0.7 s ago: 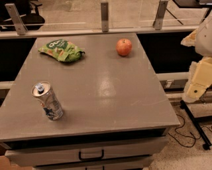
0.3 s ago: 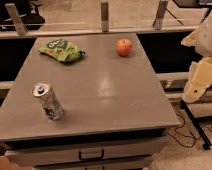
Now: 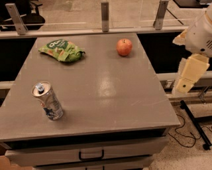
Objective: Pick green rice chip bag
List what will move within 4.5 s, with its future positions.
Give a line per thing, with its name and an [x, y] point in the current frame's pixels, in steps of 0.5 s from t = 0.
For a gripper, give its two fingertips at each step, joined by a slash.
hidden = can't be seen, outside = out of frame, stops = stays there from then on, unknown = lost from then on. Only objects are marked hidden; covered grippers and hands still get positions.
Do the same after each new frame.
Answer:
green rice chip bag: [62, 51] [62, 51] [62, 51] [62, 51] [62, 51] [62, 51] [62, 51] [62, 49] [63, 48] [65, 42]
robot gripper: [177, 95]/[176, 87] [134, 83]/[135, 75] [106, 74]/[108, 67] [90, 68]/[92, 62] [82, 65]/[84, 59] [70, 62]/[73, 55] [60, 61]/[63, 53] [61, 59]/[63, 53] [62, 57]/[63, 53] [64, 51]/[64, 47]

